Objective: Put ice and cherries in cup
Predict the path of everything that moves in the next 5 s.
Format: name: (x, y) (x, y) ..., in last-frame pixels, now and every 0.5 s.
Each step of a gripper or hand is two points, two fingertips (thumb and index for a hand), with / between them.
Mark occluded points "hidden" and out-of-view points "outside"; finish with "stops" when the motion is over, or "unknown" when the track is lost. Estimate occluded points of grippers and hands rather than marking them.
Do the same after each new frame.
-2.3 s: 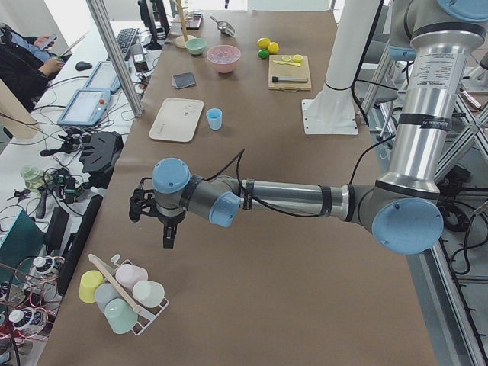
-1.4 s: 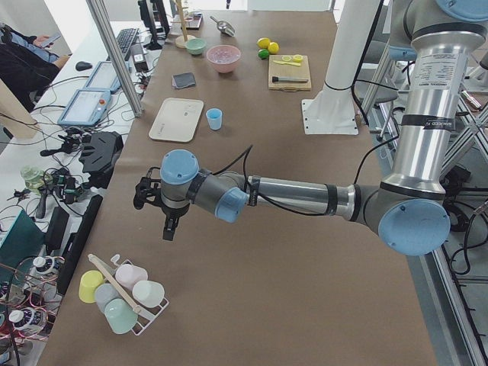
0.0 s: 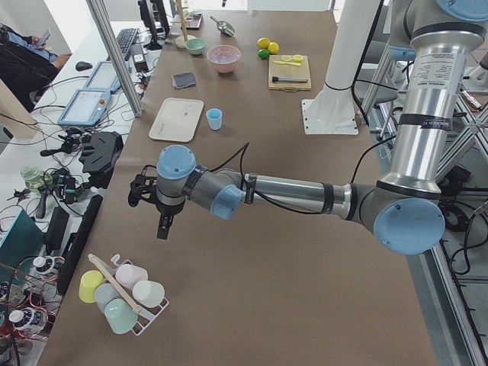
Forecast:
right gripper: outside outside (218, 44)/(220, 44) (218, 48)/(220, 48) (218, 54)/(220, 54) (217, 60)/(220, 60) (217, 61)/(219, 61) (216, 61)/(219, 61) (216, 58)/(218, 57) stops
hand on the right: (66, 56)/(72, 53) (66, 56)/(72, 53) (66, 56)/(72, 53) (60, 53)/(66, 51) (53, 48)/(59, 47) (46, 44)/(52, 43) (44, 40)/(51, 40) stops

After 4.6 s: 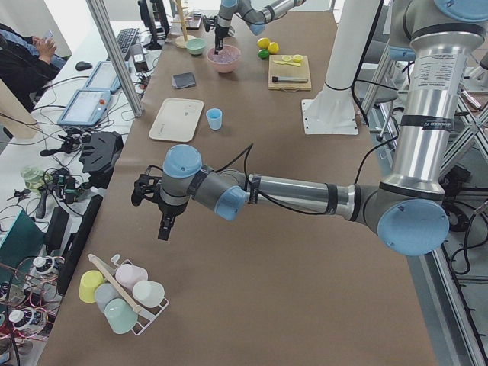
clear ice cube: (225, 59) (225, 59) (225, 59) (225, 60) (225, 61) (226, 62) (226, 62) (224, 60) (217, 53) (212, 53) (211, 62)
right gripper: (215, 54)/(218, 53) (217, 56)/(220, 56) (219, 58)/(222, 58) (221, 60)/(224, 60) (223, 61)/(226, 61) (224, 62)/(227, 62) (226, 63)/(228, 63) (224, 61)/(226, 61) (216, 53)/(219, 54) (211, 53)/(214, 54) (209, 62)/(213, 63)

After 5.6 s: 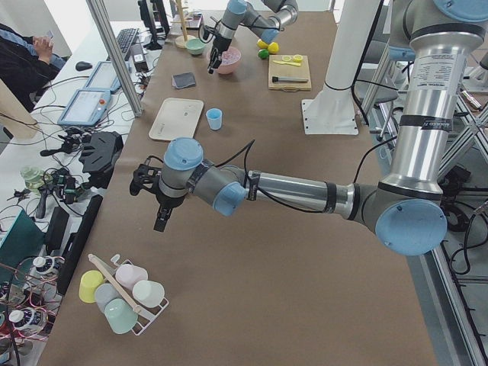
clear ice cube: (210, 72) (209, 89) hidden hidden hidden hidden hidden hidden hidden hidden hidden
right gripper: (208, 72)/(211, 73) (207, 88)/(211, 90) (207, 97)/(211, 99) (208, 100)/(212, 104) (209, 104)/(213, 109) (207, 99)/(213, 106) (209, 80)/(214, 88) (214, 55)/(217, 61) (218, 48)/(220, 52) (220, 54)/(222, 57) (217, 58)/(219, 60)

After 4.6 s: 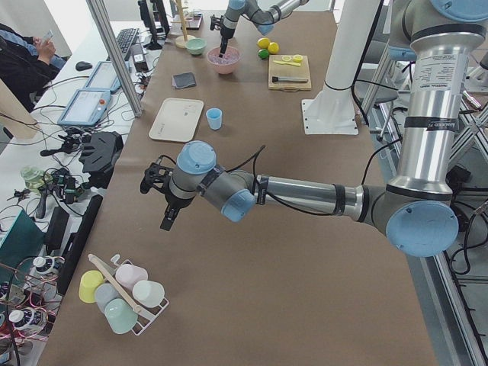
clear ice cube: (222, 60) (222, 60) (222, 61) (223, 62) (223, 61) (222, 58) (220, 56) (209, 53) (204, 62) (204, 80) (204, 100)
right gripper: (220, 55)/(221, 58) (216, 59)/(218, 61) (218, 61)/(220, 62) (222, 63)/(225, 63) (223, 62)/(226, 62) (222, 59)/(225, 60) (221, 56)/(223, 57) (210, 54)/(212, 54) (206, 63)/(208, 64) (205, 80)/(207, 83) (205, 100)/(208, 103)
hand on the right: (44, 41)/(50, 39) (44, 41)/(50, 38) (44, 41)/(50, 38) (44, 41)/(50, 38) (44, 41)/(50, 38) (44, 41)/(50, 38) (44, 41)/(50, 38) (44, 41)/(49, 39) (44, 41)/(51, 38) (51, 46)/(60, 45) (59, 52)/(71, 53)

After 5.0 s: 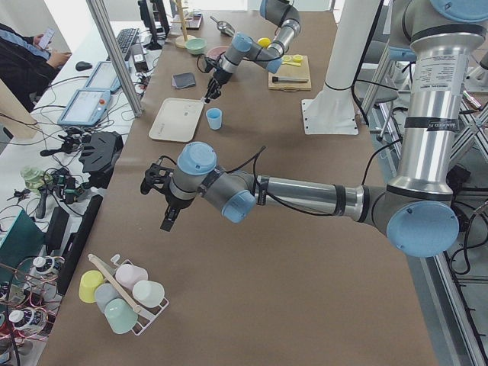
left gripper: (165, 231)/(165, 228) (166, 233)/(166, 230) (167, 234)/(167, 231) (170, 239)/(171, 236) (175, 244)/(176, 241) (176, 246)/(178, 243) (174, 244)/(176, 241) stops
right gripper: (205, 100)/(207, 103) (207, 101)/(211, 106) (210, 101)/(214, 110) (209, 91)/(215, 100) (209, 71)/(213, 79) (211, 56)/(214, 61) (215, 52)/(217, 57) (219, 50)/(221, 54) (222, 54)/(224, 57) (225, 59)/(227, 61) (227, 62)/(229, 64)
hand on the right: (59, 52)/(71, 53) (59, 50)/(70, 51) (60, 47)/(69, 49) (50, 37)/(56, 36) (43, 34)/(48, 33) (41, 37)/(47, 36) (39, 35)/(46, 36) (39, 36)/(47, 36) (48, 44)/(55, 44) (57, 52)/(64, 51) (63, 58)/(69, 56)

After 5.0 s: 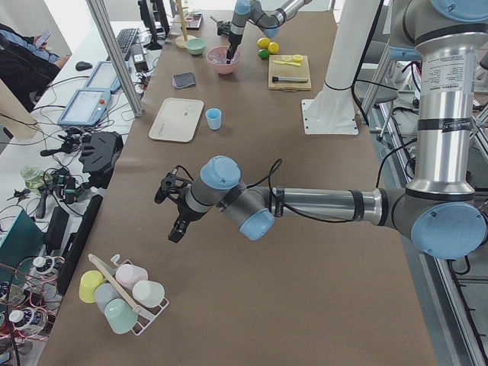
clear ice cube: (227, 61) (226, 61) (226, 62) (225, 62) (225, 62) (226, 63) (226, 62) (217, 56) (208, 49) (207, 61) (209, 79)
right gripper: (227, 62)/(229, 64) (226, 62)/(228, 64) (225, 62)/(227, 64) (224, 62)/(226, 64) (225, 62)/(227, 64) (225, 63)/(227, 63) (226, 62)/(228, 63) (216, 55)/(219, 56) (207, 48)/(210, 50) (206, 60)/(209, 62) (207, 78)/(210, 79)
hand on the left: (42, 36)/(45, 37) (42, 36)/(46, 37) (42, 36)/(46, 37) (45, 35)/(49, 37) (60, 31)/(68, 39) (76, 29)/(86, 42) (91, 37)/(101, 47) (94, 38)/(102, 48) (97, 39)/(103, 49) stops
hand on the right: (63, 58)/(69, 56) (61, 55)/(67, 54) (58, 53)/(65, 52) (56, 49)/(63, 49) (53, 37)/(59, 38) (51, 25)/(57, 25) (53, 9)/(59, 8) (51, 7)/(58, 5) (49, 5)/(56, 3) stops

